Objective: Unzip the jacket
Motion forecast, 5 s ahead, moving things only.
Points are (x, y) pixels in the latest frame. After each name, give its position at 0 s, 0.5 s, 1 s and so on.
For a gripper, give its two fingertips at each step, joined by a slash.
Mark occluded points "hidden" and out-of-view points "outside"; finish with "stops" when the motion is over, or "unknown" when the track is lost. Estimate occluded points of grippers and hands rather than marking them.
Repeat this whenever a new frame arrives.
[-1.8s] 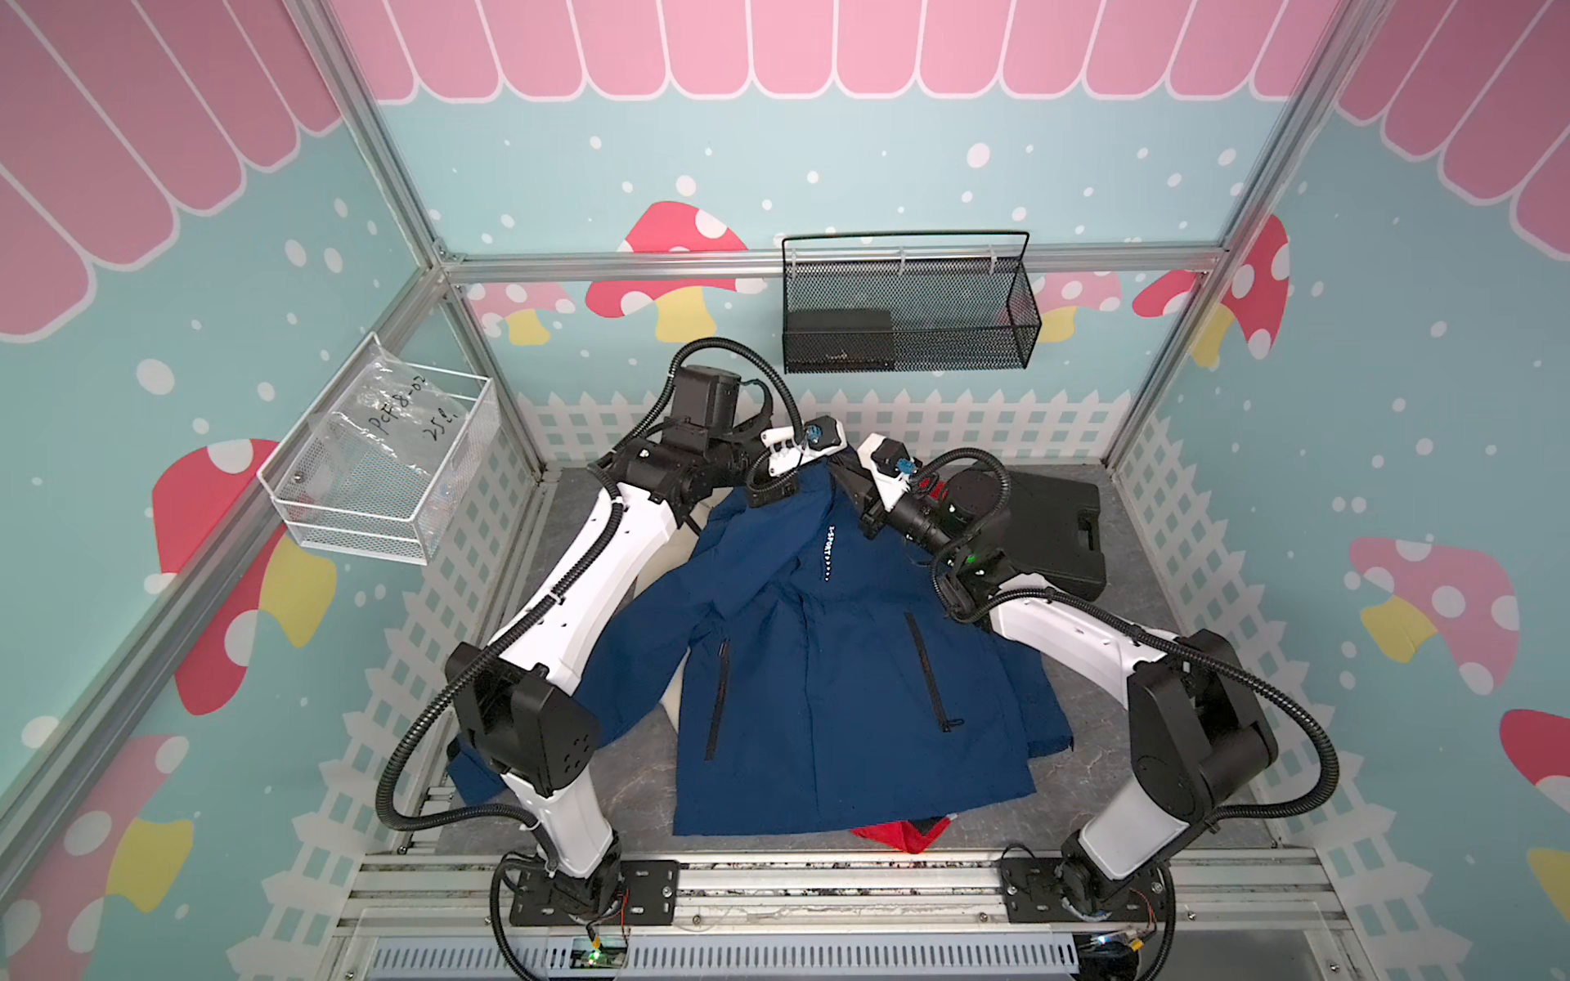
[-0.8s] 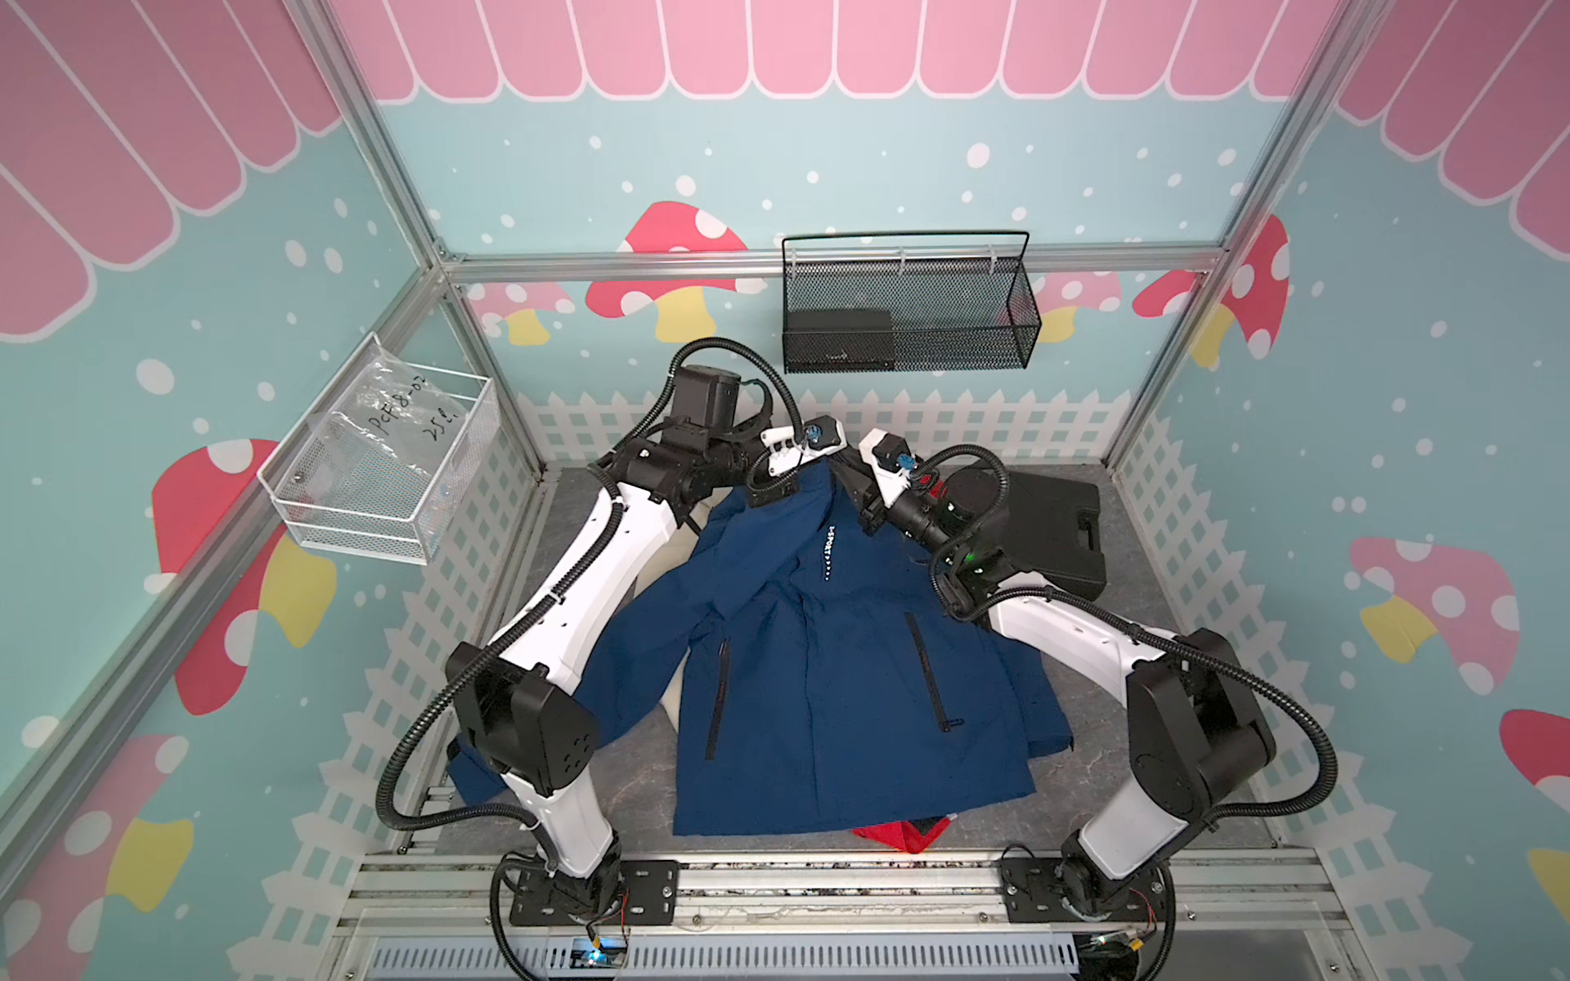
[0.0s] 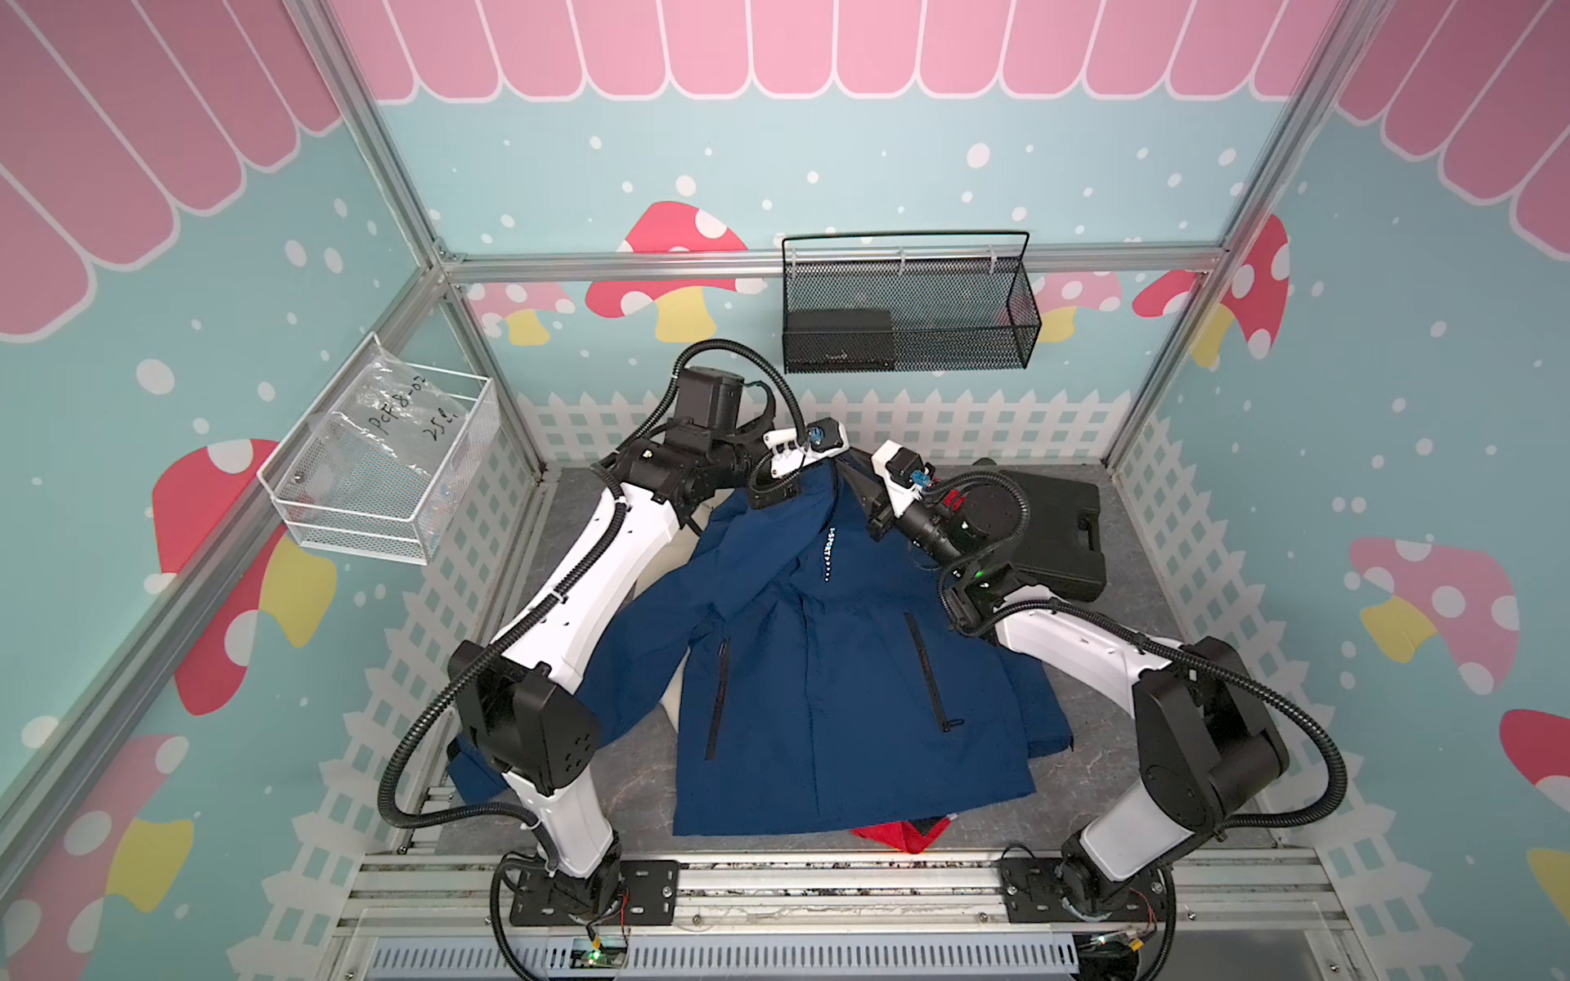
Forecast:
left gripper: (812, 476)/(805, 483) (814, 477)/(806, 485) (815, 478)/(807, 486) (815, 478)/(807, 486) (815, 478)/(807, 486) (815, 478)/(807, 486) (816, 478)/(808, 486) (819, 478)/(812, 486) (822, 478)/(815, 486) (822, 455)/(815, 462) (816, 438)/(810, 445)

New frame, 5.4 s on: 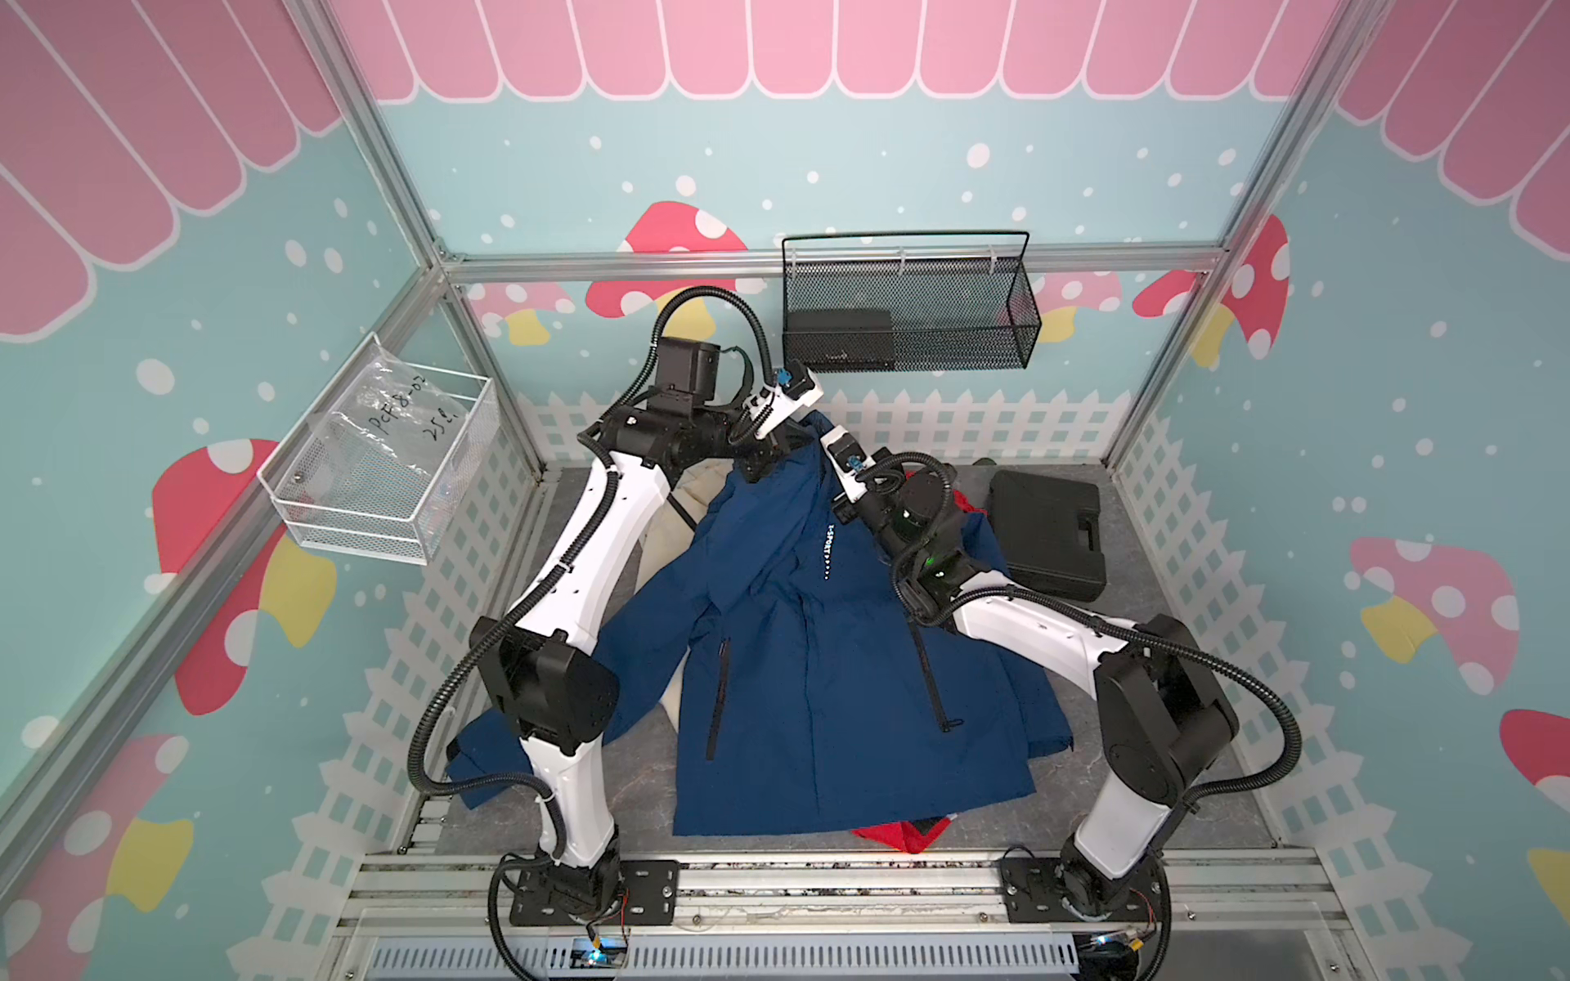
navy blue jacket: (812, 655) (812, 651) (812, 647) (809, 626) (806, 603) (803, 589) (800, 581) (797, 578) (790, 575) (793, 587) (806, 606)
left gripper: (809, 427)/(805, 434) (806, 409)/(801, 416) (805, 395)/(800, 402) (798, 364)/(794, 371) (791, 340)/(788, 348) (778, 328)/(776, 336) (763, 324)/(761, 331) (748, 323)/(745, 330) (722, 323)/(720, 330) (710, 340)/(708, 358) (713, 422)/(716, 454)
right gripper: (827, 483)/(832, 478) (815, 509)/(820, 504) (805, 535)/(809, 530) (801, 596)/(805, 591) (800, 650)/(803, 645) (807, 704)/(809, 699) (819, 758)/(822, 753) (821, 765)/(823, 760) (827, 768)/(829, 762) (840, 750)/(847, 738) (879, 671)/(896, 673)

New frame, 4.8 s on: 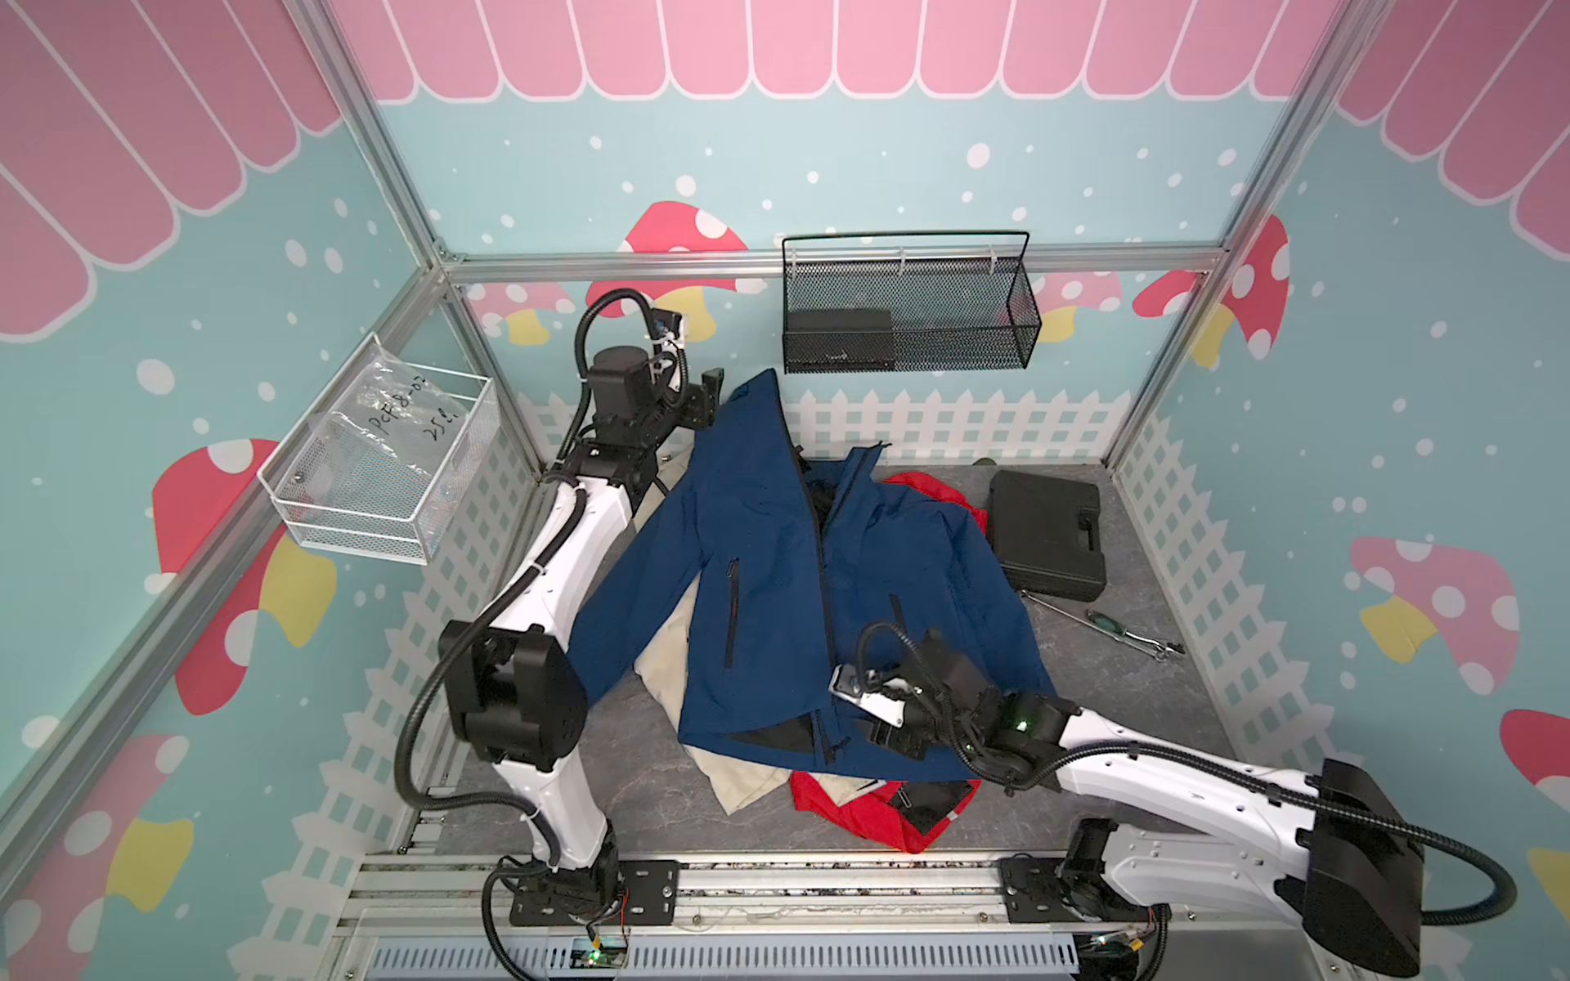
navy blue jacket: (805, 606) (807, 606) (807, 606) (807, 606) (807, 606) (807, 606) (808, 604) (806, 597) (787, 598) (767, 620) (775, 623)
left gripper: (719, 368)/(719, 402) (704, 503)/(711, 532) (709, 538)/(715, 566) (716, 567)/(720, 594) (726, 569)/(728, 594) (732, 572)/(732, 588) (733, 567)/(733, 574) (745, 533)/(745, 540) (755, 506)/(755, 513) (757, 529)/(757, 545) (794, 535)/(793, 569)
right gripper: (854, 723)/(866, 704) (918, 591)/(942, 628) (954, 588)/(977, 620) (978, 588)/(1001, 615) (950, 587)/(977, 614) (936, 572)/(958, 595) (938, 554)/(949, 567) (908, 519)/(913, 526) (805, 504)/(810, 511) (789, 519)/(801, 537) (866, 519)/(892, 555)

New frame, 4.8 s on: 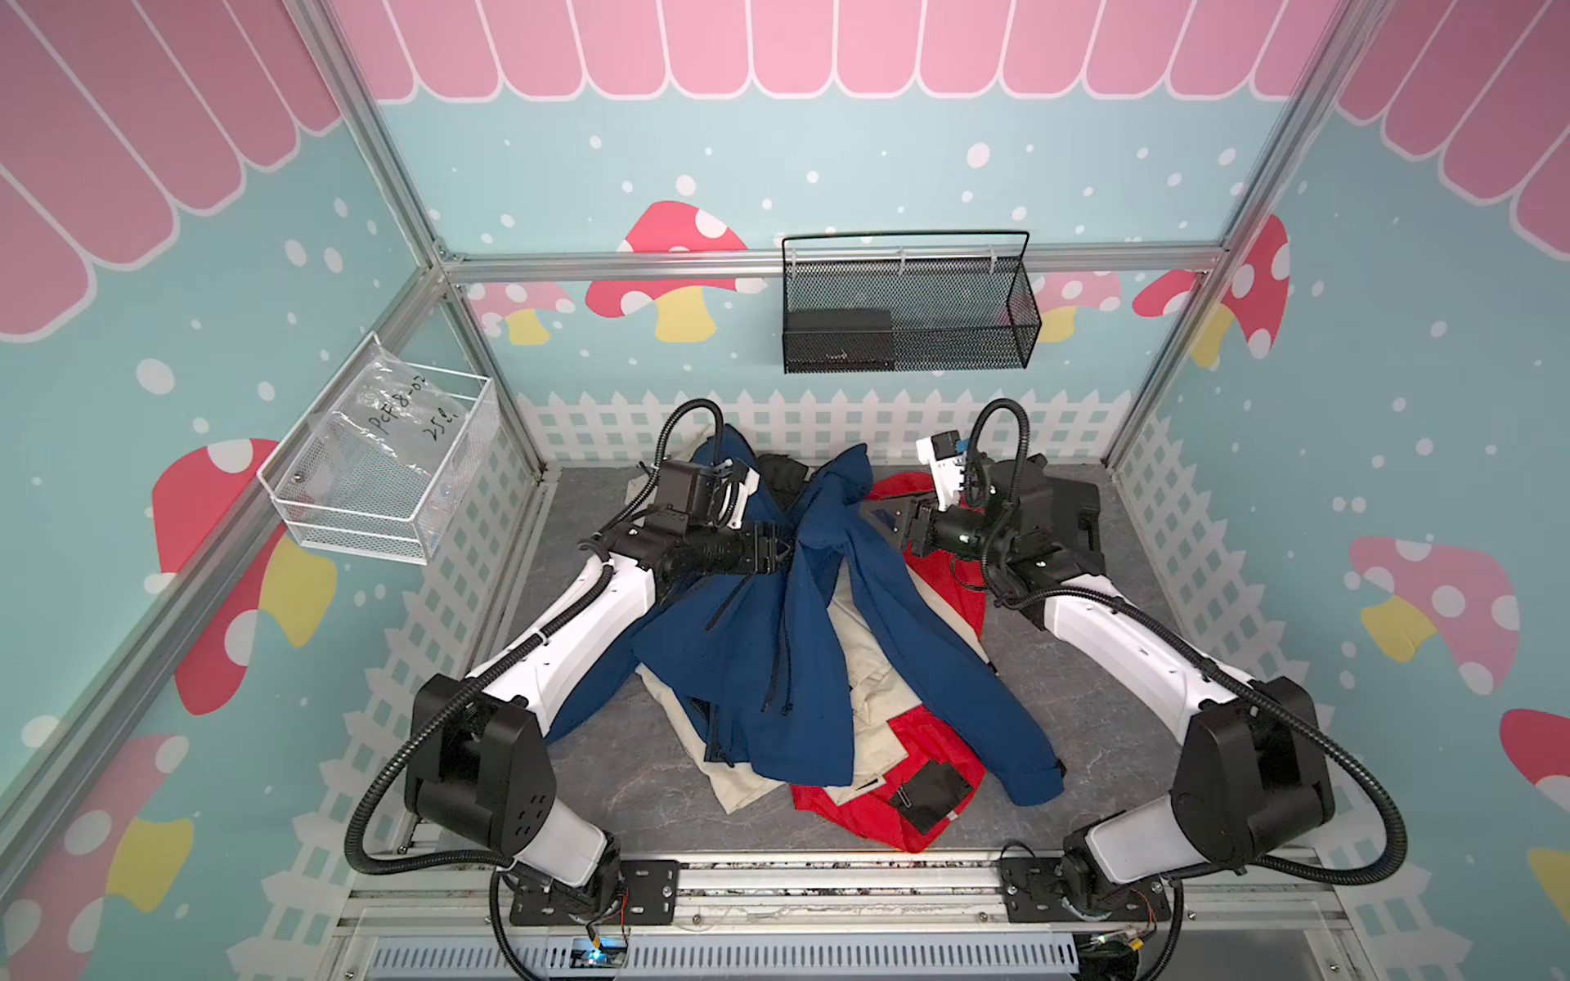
navy blue jacket: (775, 623) (775, 623) (775, 623) (775, 622) (769, 608) (738, 544) (687, 509) (644, 539) (621, 590) (598, 642) (590, 655)
left gripper: (790, 532)/(790, 564) (801, 540)/(798, 576) (811, 544)/(805, 583) (815, 544)/(809, 576) (796, 530)/(794, 542) (743, 436)/(742, 446) (656, 393)/(656, 403) (598, 431)/(599, 442) (585, 482)/(586, 495) (572, 534)/(574, 548) (665, 535)/(667, 574)
right gripper: (861, 508)/(886, 544) (873, 535)/(901, 571) (882, 552)/(911, 586) (884, 553)/(913, 587) (890, 554)/(919, 589) (900, 554)/(929, 589) (905, 557)/(936, 593) (904, 563)/(937, 600) (902, 569)/(936, 606) stops

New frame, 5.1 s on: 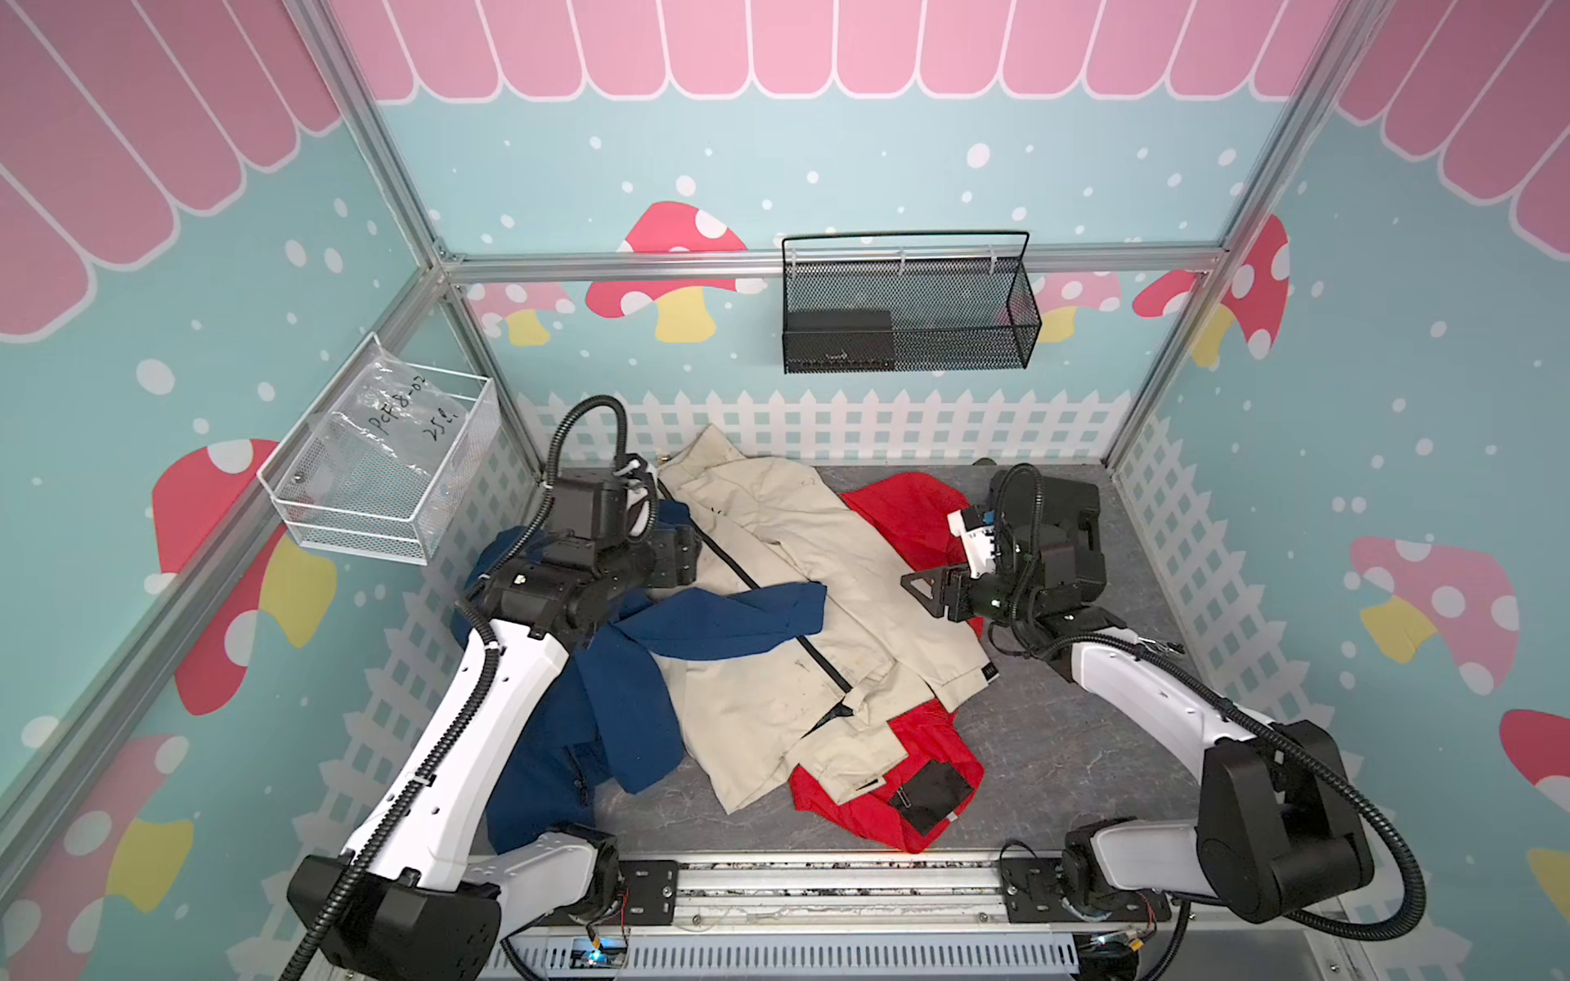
beige jacket with black zipper: (790, 623) (790, 623) (790, 623) (790, 623) (790, 623) (790, 623) (792, 623) (829, 613) stops
left gripper: (697, 535)/(697, 576) (813, 578)/(803, 615) (760, 580)/(751, 605) (679, 576)/(675, 586) (658, 543)/(658, 566) (670, 513)/(660, 549) (689, 515)/(677, 549) (719, 508)/(706, 542) (720, 510)/(718, 541) (721, 512)/(729, 540) (723, 528)/(727, 540)
right gripper: (900, 579)/(935, 616) (900, 581)/(935, 618) (898, 577)/(932, 612) (895, 571)/(930, 606) (869, 547)/(899, 571) (851, 535)/(878, 552) (868, 535)/(881, 544) (981, 495)/(986, 503) (973, 513)/(982, 528) (966, 531)/(977, 554) (966, 535)/(972, 545)

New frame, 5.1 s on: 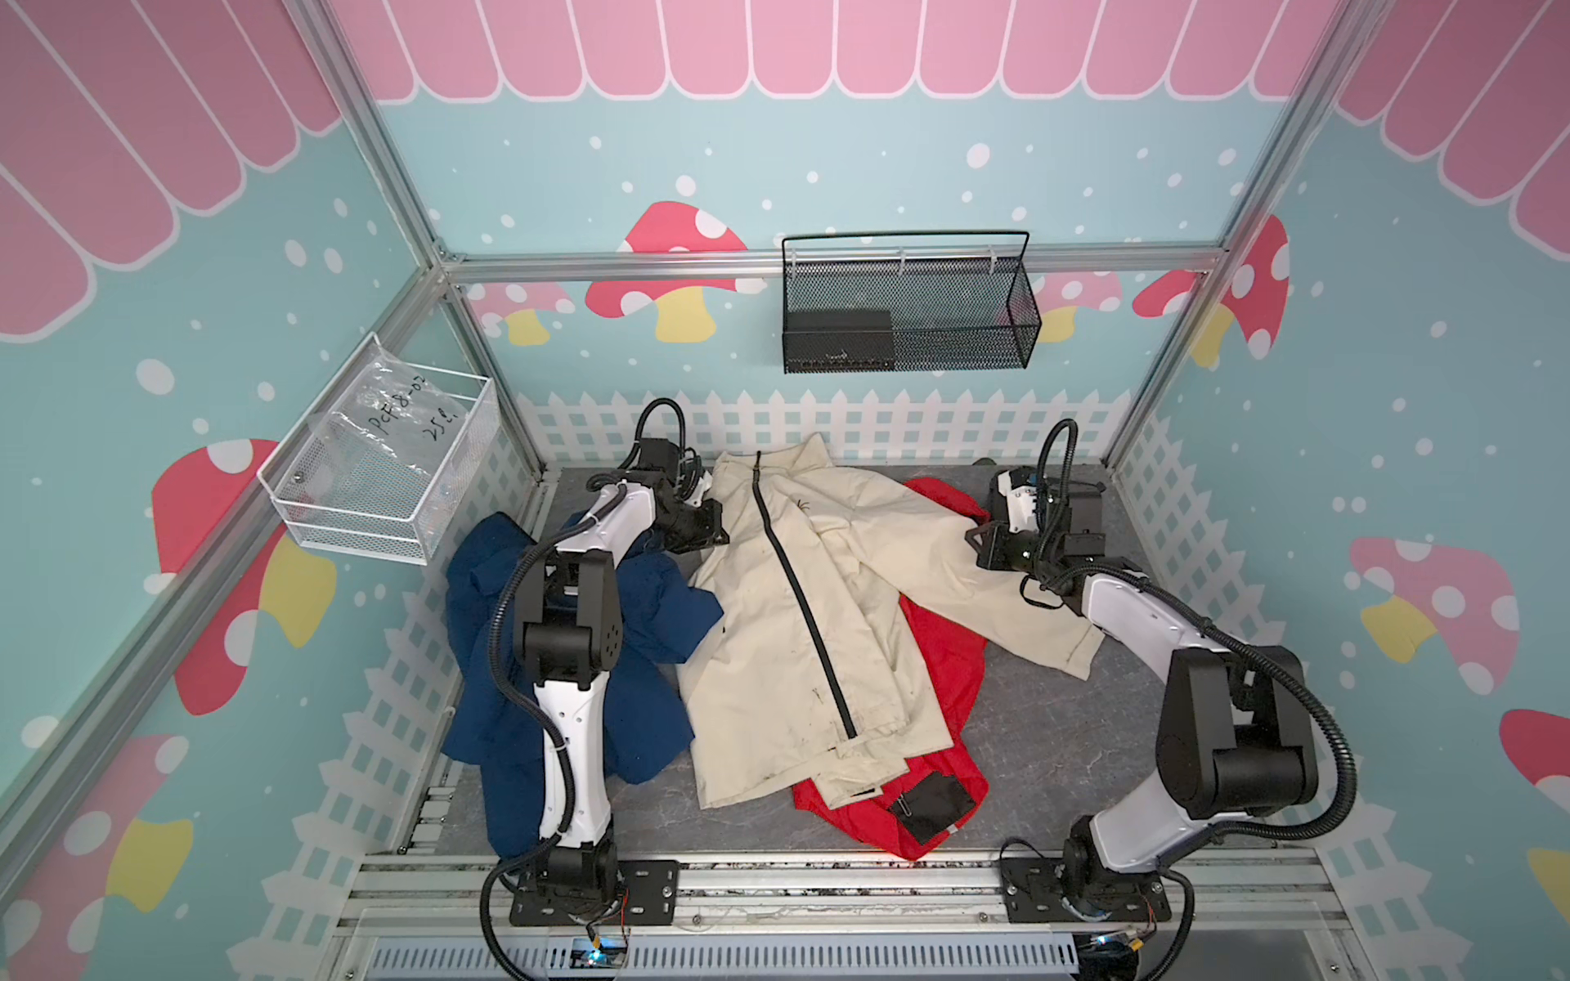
beige jacket with black zipper: (829, 613) (832, 545) (832, 473) (828, 465) (827, 521) (828, 580) (829, 603) stops
left gripper: (724, 532)/(726, 540) (712, 394)/(712, 401) (662, 333)/(660, 341) (633, 345)/(630, 352) (646, 343)/(645, 350) (700, 412)/(692, 433) (684, 528)/(681, 561) (667, 608)/(675, 642) (664, 623)/(670, 659) (665, 631)/(671, 656) (666, 646)/(668, 658)
right gripper: (966, 535)/(972, 542) (998, 474)/(1003, 482) (1070, 408)/(1075, 415) (1157, 371)/(1160, 379) (1157, 361)/(1160, 369) (1055, 439)/(1062, 463) (1002, 525)/(1022, 562) (955, 605)/(984, 631) (933, 632)/(962, 656) (928, 645)/(948, 663) (942, 646)/(951, 655)

